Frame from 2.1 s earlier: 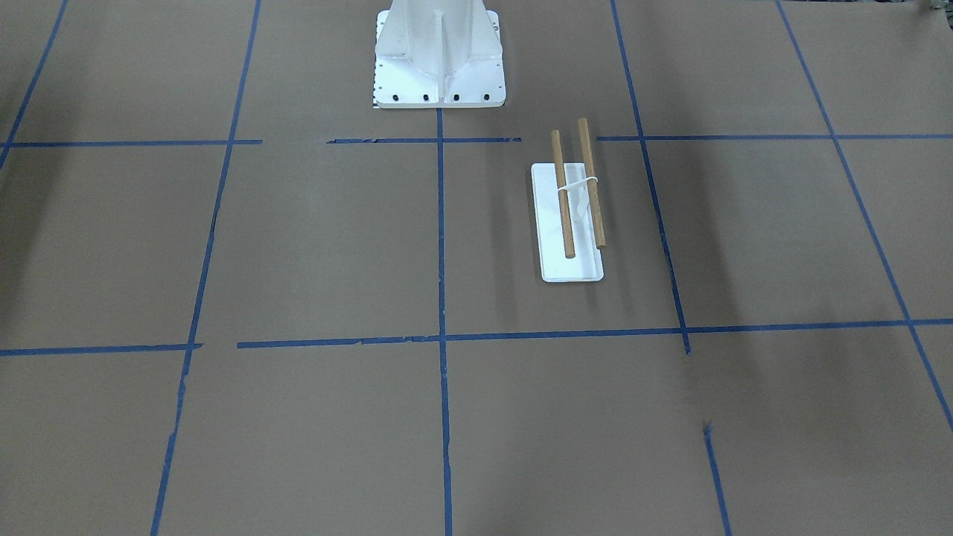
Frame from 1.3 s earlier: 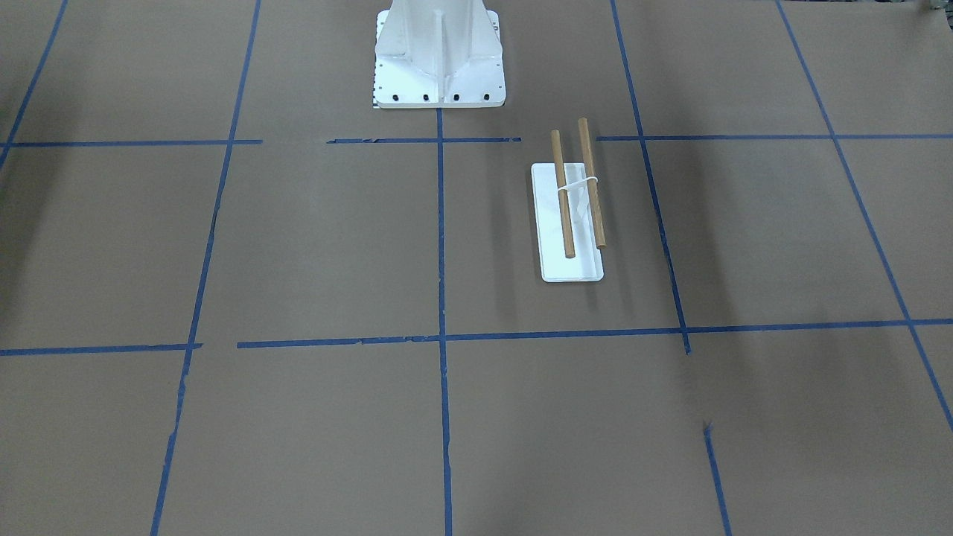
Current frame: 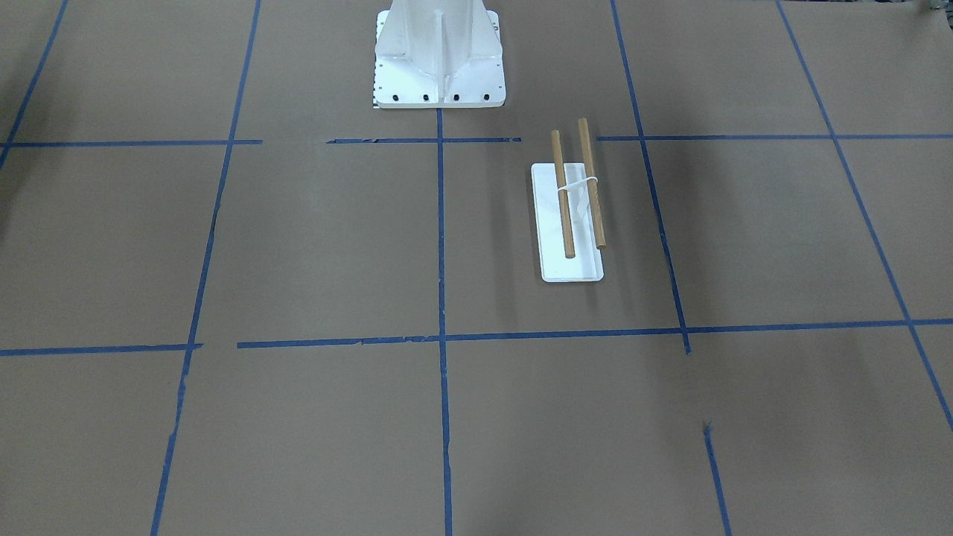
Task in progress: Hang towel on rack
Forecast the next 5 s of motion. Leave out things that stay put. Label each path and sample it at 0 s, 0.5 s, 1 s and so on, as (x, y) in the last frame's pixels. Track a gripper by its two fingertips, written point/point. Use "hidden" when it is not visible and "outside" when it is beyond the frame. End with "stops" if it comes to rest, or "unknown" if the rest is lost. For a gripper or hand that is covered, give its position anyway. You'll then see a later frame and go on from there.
purple towel: hidden hidden hidden hidden hidden hidden (369, 197) (388, 183) (422, 159) (436, 149) (437, 147)
robot's left gripper: outside outside outside outside outside outside (884, 266)/(830, 237) (698, 242)/(659, 214) (560, 190)/(521, 160) (520, 175)/(483, 146) (504, 169)/(472, 143)
robot's right gripper: outside outside outside outside outside (101, 251)/(92, 256) (319, 195)/(311, 201) (401, 151)/(394, 157) (419, 133)/(412, 140) (426, 126)/(419, 134) (428, 125)/(421, 132)

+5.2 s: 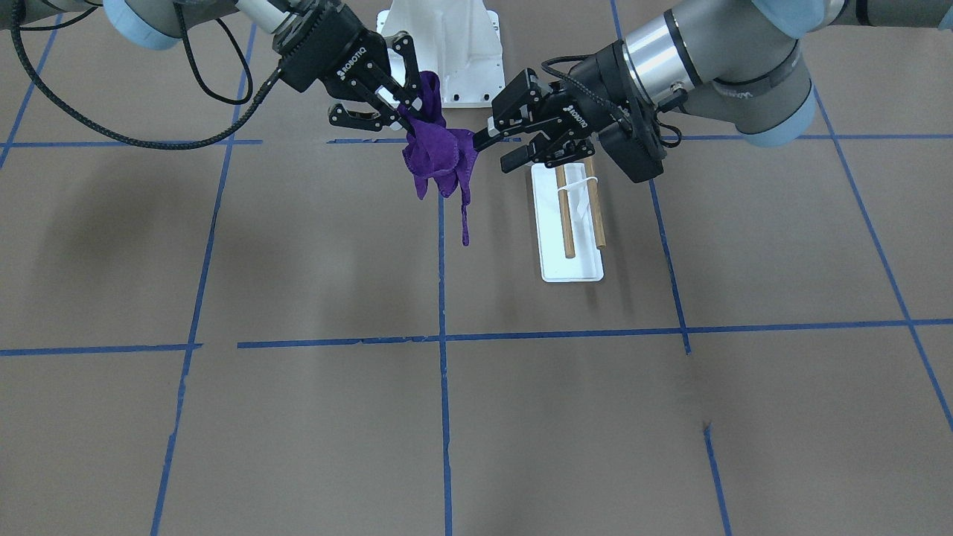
purple towel: (438, 146) (439, 145) (440, 144) (445, 139) (453, 132) (453, 131) (469, 167) (485, 204) (474, 198) (464, 190) (459, 179)
robot's left gripper: (501, 167)/(472, 144) (491, 160)/(467, 140) (484, 154)/(462, 135) (480, 149)/(460, 132) (477, 148)/(461, 133) (471, 138)/(470, 137) (472, 138)/(471, 137) (471, 136)/(470, 135) (458, 110)/(458, 109) (435, 133)/(434, 132) (433, 141)/(432, 140)
robot's right gripper: (428, 125)/(421, 133) (429, 125)/(422, 132) (430, 123)/(423, 130) (434, 118)/(428, 126) (445, 109)/(439, 117) (446, 108)/(439, 116) (447, 101)/(429, 121) (430, 79)/(382, 130) (320, 126)/(256, 156) (185, 182)/(108, 193) (34, 197)/outside

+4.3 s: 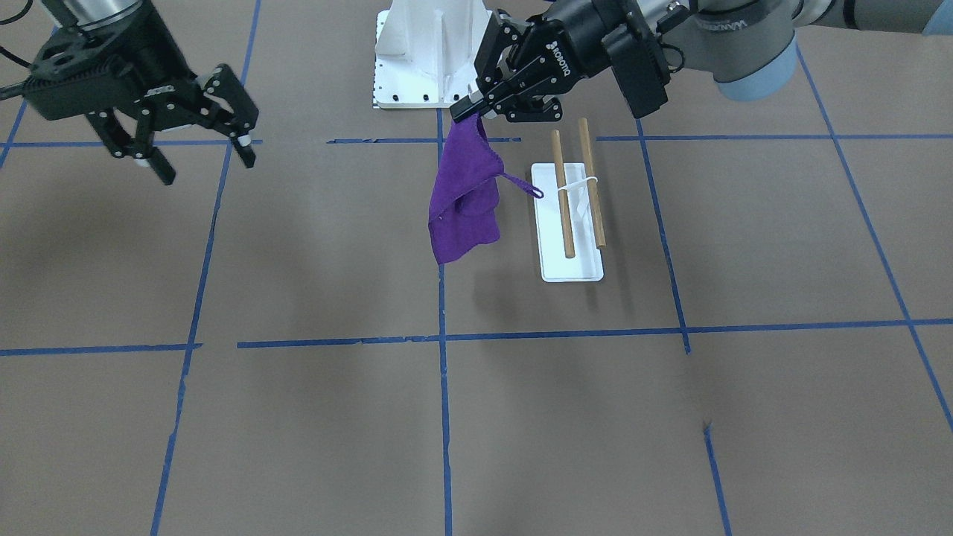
purple towel: (466, 194) (461, 183) (474, 175) (524, 172) (573, 171) (588, 180) (599, 190) (597, 195) (586, 197) (576, 199) (573, 199)
robot's left gripper: (450, 122)/(449, 120) (423, 148)/(422, 147) (465, 99)/(464, 98) (532, 90)/(531, 89) (606, 118)/(605, 118) (673, 152)/(672, 152) (691, 188)/(690, 188) (726, 200)/(702, 198) (764, 201)/(708, 193) (863, 218)/(800, 208) outside/(887, 208)
robot's right gripper: (230, 169)/(157, 184) (92, 195)/(6, 204) outside outside outside outside outside outside outside outside outside

